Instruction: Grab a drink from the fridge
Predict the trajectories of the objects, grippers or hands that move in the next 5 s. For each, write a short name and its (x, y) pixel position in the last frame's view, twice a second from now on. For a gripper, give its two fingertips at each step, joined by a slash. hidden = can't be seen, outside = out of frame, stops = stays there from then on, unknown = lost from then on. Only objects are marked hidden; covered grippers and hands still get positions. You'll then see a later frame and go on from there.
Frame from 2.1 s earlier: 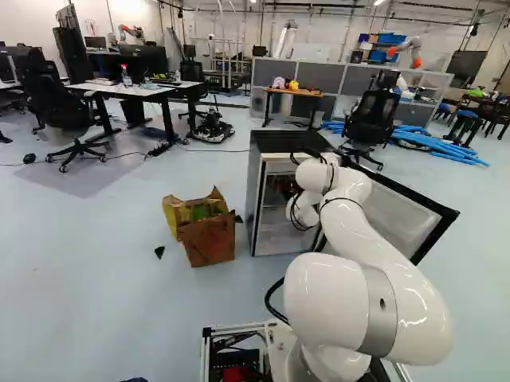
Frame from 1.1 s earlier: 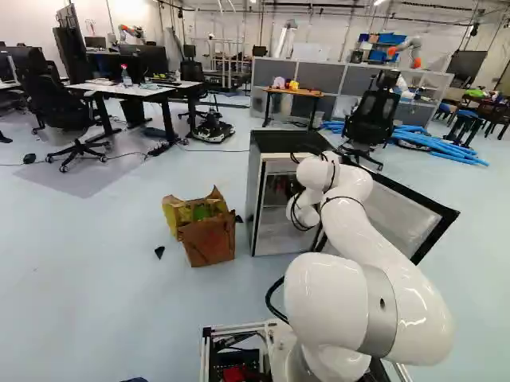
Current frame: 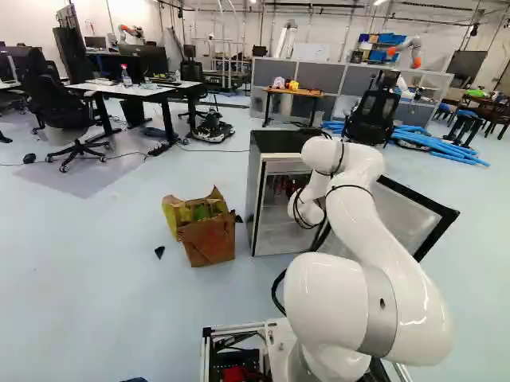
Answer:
red soda can: (291, 187) (292, 189) (292, 190) (293, 192) (294, 194) (296, 195) (297, 193) (299, 189) (301, 183) (303, 176) (304, 168)
robot's right gripper: (287, 187)/(295, 187) (288, 186)/(295, 185) (288, 190)/(295, 190) (288, 193)/(296, 194) (289, 194)/(297, 194) (290, 195)/(299, 195) (291, 194)/(300, 194) (292, 188)/(302, 188) (293, 181)/(304, 181) (295, 174)/(305, 174) (296, 167)/(307, 166)

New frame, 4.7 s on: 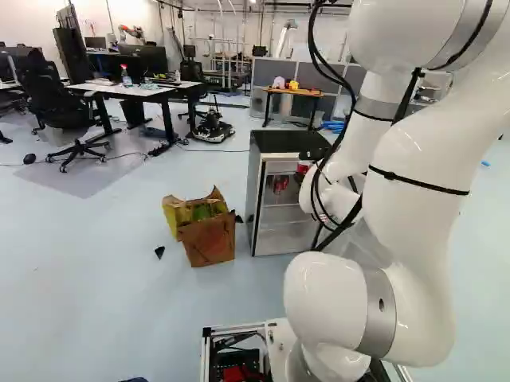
red soda can: (304, 173) (305, 164) (306, 156) (304, 148) (301, 143) (298, 141) stops
robot's right gripper: (296, 171)/(306, 171) (297, 163)/(308, 163) (297, 154)/(308, 153) (296, 143)/(306, 143) (293, 141)/(303, 140) (290, 139)/(300, 138) (288, 138)/(298, 137) (289, 137)/(299, 136) (291, 137)/(300, 137) (291, 138)/(301, 138) (284, 140)/(310, 140)

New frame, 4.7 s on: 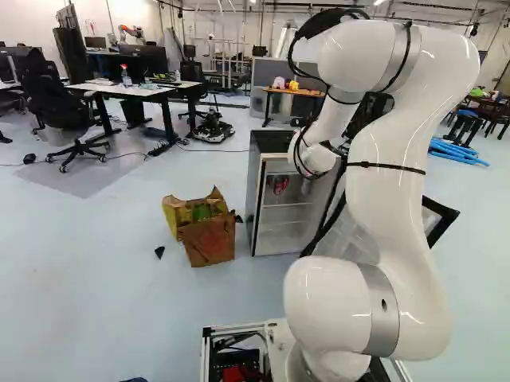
robot's right gripper: (289, 139)/(303, 138) (285, 141)/(311, 141) (291, 144)/(318, 144) (303, 140)/(332, 142) (316, 141)/(347, 143) (330, 143)/(362, 147) (342, 147)/(376, 152) (354, 151)/(388, 157) (365, 154)/(401, 161) (376, 157)/(414, 167) (384, 163)/(421, 175)

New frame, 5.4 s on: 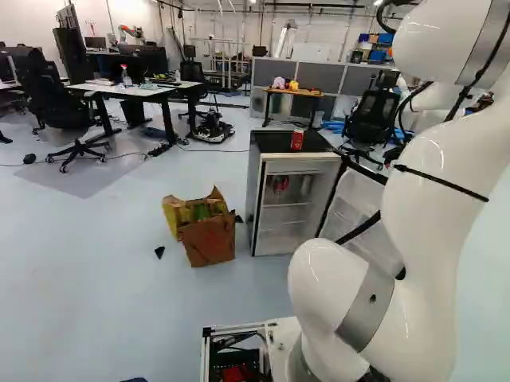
mini fridge door: (375, 230) (375, 230) (375, 230) (375, 230) (375, 230) (375, 230) (375, 230) (374, 230) (373, 231) (368, 232) (362, 233)
robot's right gripper: (388, 167)/(425, 180) (393, 167)/(429, 180) (394, 169)/(430, 183) (394, 170)/(427, 185) (390, 173)/(422, 189) (386, 179)/(417, 196) (384, 182)/(416, 199) (385, 184)/(416, 201) (384, 186)/(416, 203) (382, 188)/(415, 206) (380, 191)/(413, 209)

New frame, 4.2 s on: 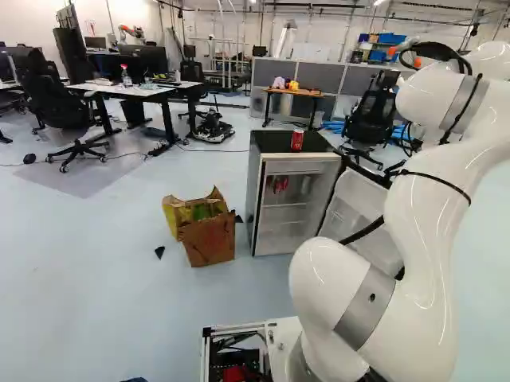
mini fridge door: (372, 231) (366, 232) (359, 233) (352, 235) (339, 236) (328, 236) (317, 234) (312, 231) (307, 229) (303, 226) (301, 222)
robot's right gripper: (384, 187)/(416, 205) (381, 189)/(414, 207) (378, 192)/(412, 211) (373, 194)/(407, 214) (365, 197)/(400, 217) (355, 199)/(390, 219) (344, 200)/(379, 219) (333, 202)/(368, 219) (322, 202)/(358, 216) (313, 199)/(347, 210) (305, 196)/(339, 204)

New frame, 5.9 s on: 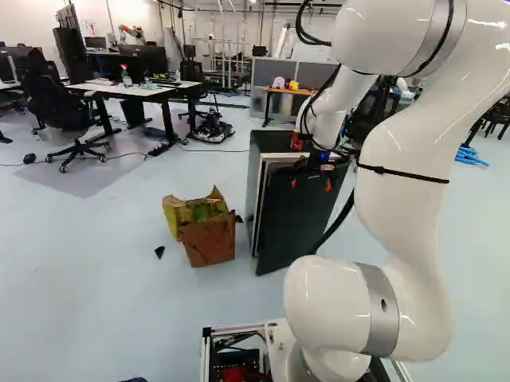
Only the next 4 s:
robot's right gripper: (294, 185)/(324, 189) (289, 179)/(318, 181) (286, 175)/(315, 177) stops

